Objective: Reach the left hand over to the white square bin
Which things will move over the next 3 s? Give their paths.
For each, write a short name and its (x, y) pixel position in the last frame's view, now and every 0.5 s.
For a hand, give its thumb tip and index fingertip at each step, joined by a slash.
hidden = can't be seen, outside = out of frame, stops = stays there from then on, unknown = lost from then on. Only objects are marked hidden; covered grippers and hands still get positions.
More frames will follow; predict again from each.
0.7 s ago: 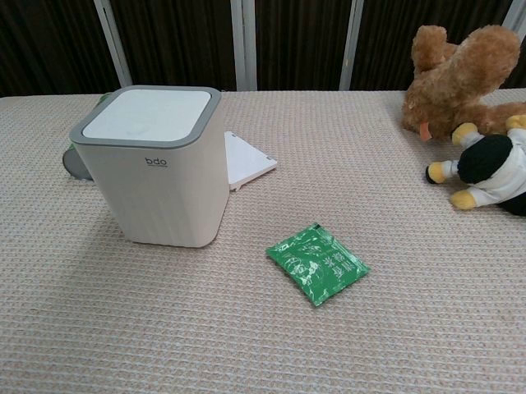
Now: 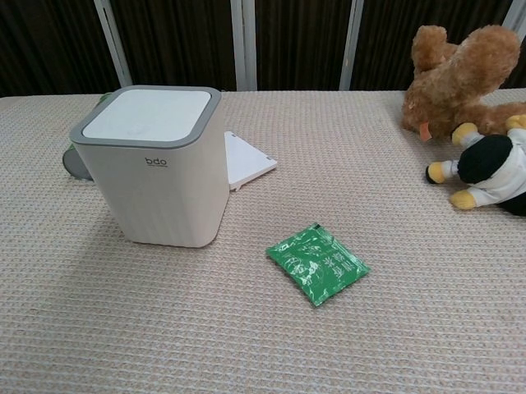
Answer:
left robot hand: outside outside outside (16, 86)/(91, 67) (48, 119)/(111, 111) (58, 131)/(118, 124) (58, 137)/(114, 122)

